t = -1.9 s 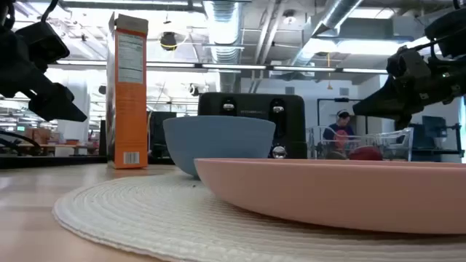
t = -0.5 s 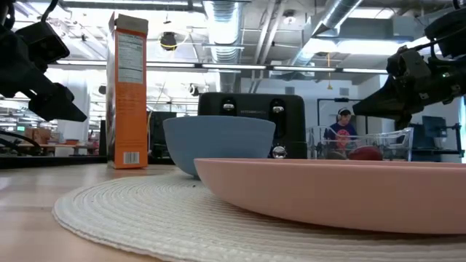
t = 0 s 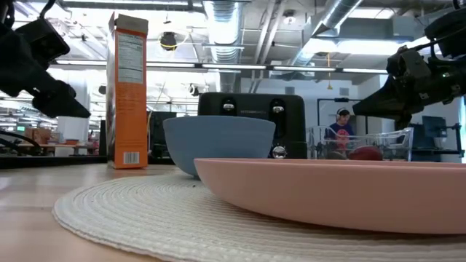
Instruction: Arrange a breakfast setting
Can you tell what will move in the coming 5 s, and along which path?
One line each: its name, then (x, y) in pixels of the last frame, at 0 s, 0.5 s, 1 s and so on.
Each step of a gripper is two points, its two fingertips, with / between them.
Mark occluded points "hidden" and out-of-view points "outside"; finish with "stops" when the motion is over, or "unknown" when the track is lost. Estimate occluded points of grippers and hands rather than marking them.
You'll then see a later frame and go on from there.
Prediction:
robot's left gripper: (90, 114)/(63, 92) (95, 112)/(89, 84) (112, 90)/(127, 65) (126, 103)/(156, 87) (116, 100)/(152, 88) (115, 101)/(152, 87) (120, 100)/(156, 87) (122, 108)/(158, 97) (109, 111)/(146, 106) (113, 111)/(149, 107) (95, 116)/(132, 120)

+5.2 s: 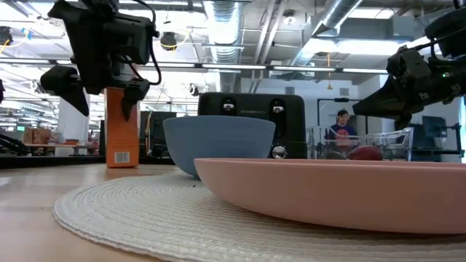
orange cereal box: (122, 95) (125, 96) (127, 97) (130, 97) (130, 97) (130, 97) (132, 98) (131, 98) (126, 87) (122, 76) (119, 67)
robot's left gripper: (89, 114)/(126, 119) (108, 112)/(144, 111) (109, 118)/(144, 117) (109, 113)/(143, 115) (111, 109)/(145, 113) (113, 102)/(146, 105) (116, 113)/(145, 117) (122, 115)/(140, 117) (114, 100)/(132, 103) (108, 82)/(124, 84) (104, 65)/(116, 64)

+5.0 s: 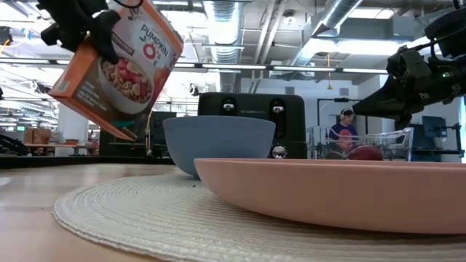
orange cereal box: (119, 67) (121, 65) (125, 57) (129, 46) (138, 38) (143, 39) (150, 36) (145, 43) (141, 50) stops
robot's left gripper: (104, 65)/(116, 64) (105, 66)/(118, 65) (108, 56)/(120, 57) (110, 46)/(121, 48) (114, 35)/(120, 38) (116, 37)/(115, 41) (118, 34)/(113, 43) (113, 41)/(103, 53) (109, 47)/(94, 60) (110, 40)/(94, 52) (115, 40)/(98, 52)

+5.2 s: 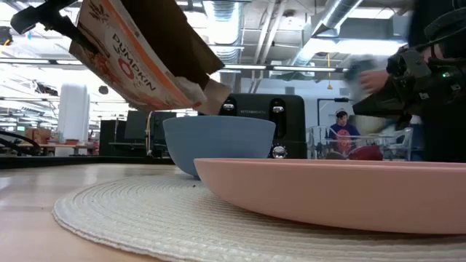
orange cereal box: (145, 48) (152, 48) (155, 47) (159, 45) (164, 41) (165, 39) stops
robot's left gripper: (118, 39)/(100, 52) (125, 36)/(106, 48) (129, 33)/(110, 45) (133, 25)/(114, 38) (135, 18)/(117, 33) (136, 12)/(119, 28) stops

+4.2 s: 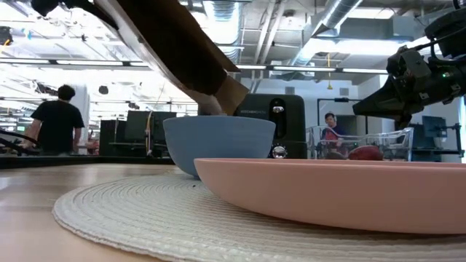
orange cereal box: (167, 39) (167, 38) (167, 37) (165, 38) (163, 39) (165, 27) (170, 23) (171, 25) (161, 31) (152, 31) (151, 32)
robot's left gripper: (136, 10)/(120, 26) (137, 9)/(120, 26) (137, 8)/(120, 25) (135, 11)/(118, 28) (130, 16)/(112, 32) outside/(121, 14) outside/(119, 18) (131, 5)/(115, 22) (123, 14)/(109, 29) (122, 14)/(117, 23) (130, 14)/(140, 17)

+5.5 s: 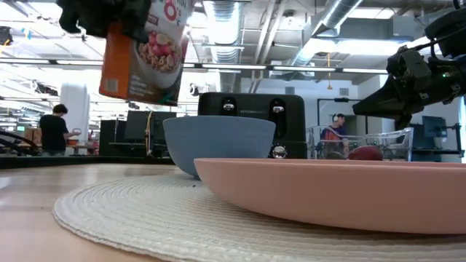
orange cereal box: (150, 34) (145, 71) (143, 90) (146, 94) stops
robot's left gripper: (131, 40)/(147, 40) (128, 76)/(147, 75) (128, 103)/(146, 101) (128, 115)/(150, 113) (128, 117)/(156, 112) (125, 99)/(149, 91) (121, 83)/(133, 65) (103, 48)/(83, 5) outside outside outside

